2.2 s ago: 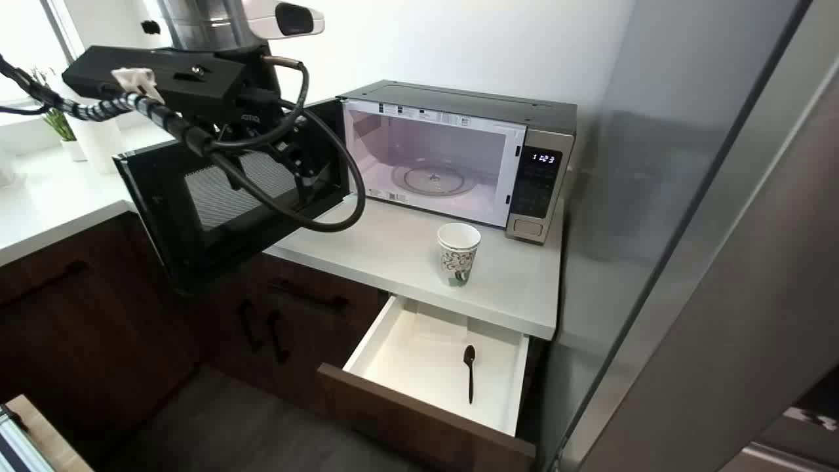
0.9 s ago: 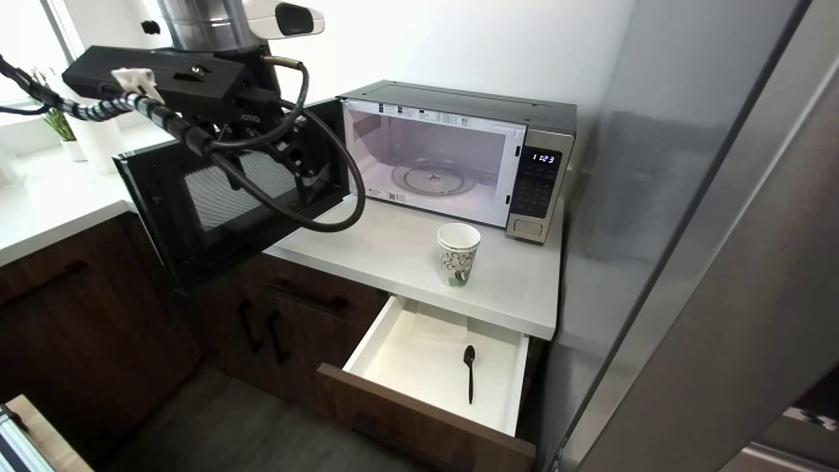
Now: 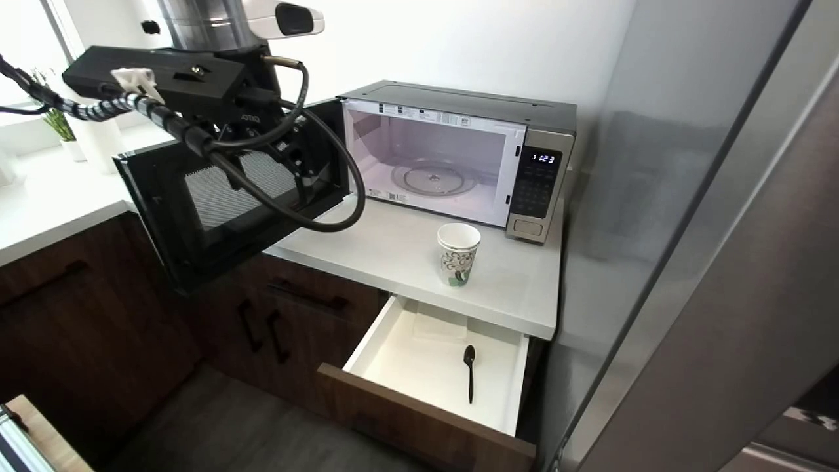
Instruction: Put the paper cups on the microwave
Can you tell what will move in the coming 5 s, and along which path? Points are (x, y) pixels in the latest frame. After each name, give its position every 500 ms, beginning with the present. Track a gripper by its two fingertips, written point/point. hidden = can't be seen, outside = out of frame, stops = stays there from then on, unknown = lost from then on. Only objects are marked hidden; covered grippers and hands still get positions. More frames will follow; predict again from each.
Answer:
patterned paper cups: (458, 254) (458, 254) (458, 254) (458, 254) (458, 254) (458, 254) (458, 255) (458, 255) (457, 255) (451, 235) (440, 159)
gripper: (308, 200)/(245, 189) (351, 191)/(305, 174) (406, 207)/(380, 184) (436, 221)/(420, 196) (445, 225)/(431, 199) (464, 247)/(454, 221) (466, 258)/(460, 238) (465, 260)/(463, 245) (465, 258)/(465, 254) (455, 237)/(455, 236) (446, 144)/(446, 143)

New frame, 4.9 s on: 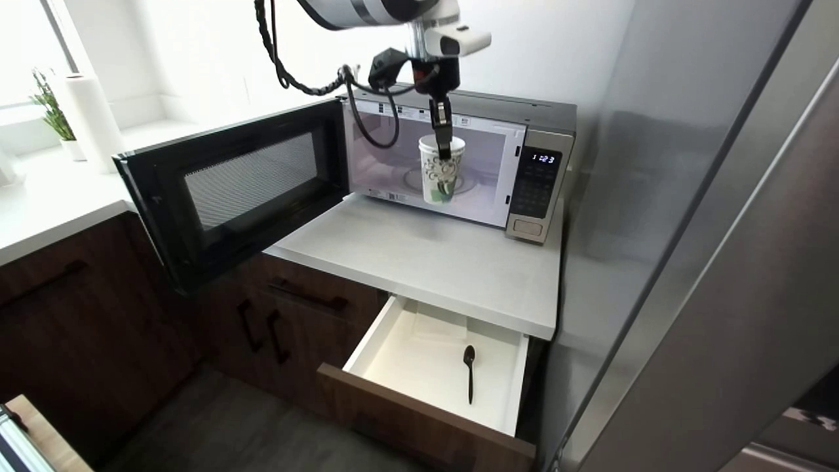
patterned paper cups: (440, 169) (439, 105) (444, 94) (447, 85) (451, 72) (456, 73) (460, 76) stops
gripper: (447, 157)/(447, 156) (445, 81)/(445, 81) (450, 79)/(449, 78) (454, 69)/(453, 68) (458, 56)/(457, 55) (463, 63)/(463, 62) (467, 66)/(466, 65) (468, 68)/(467, 67) stops

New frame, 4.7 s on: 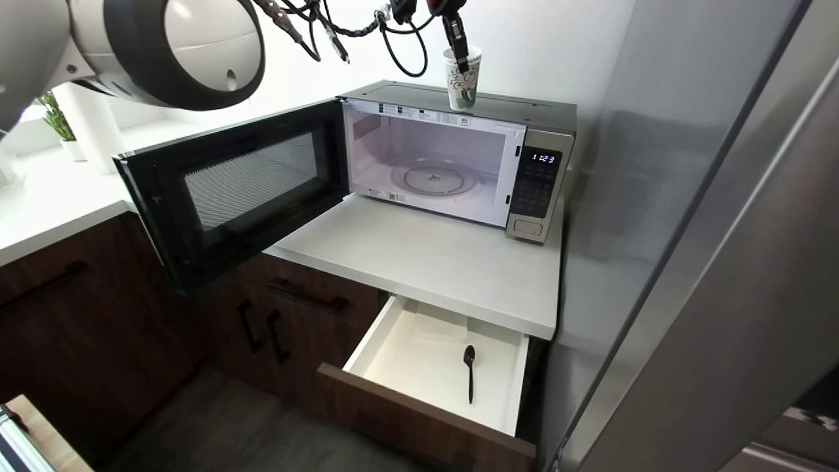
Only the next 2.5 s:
gripper: (466, 71)/(464, 67) (467, 74)/(463, 64) (469, 72)/(462, 57) (475, 61)/(466, 40) (456, 24)/(438, 8) outside

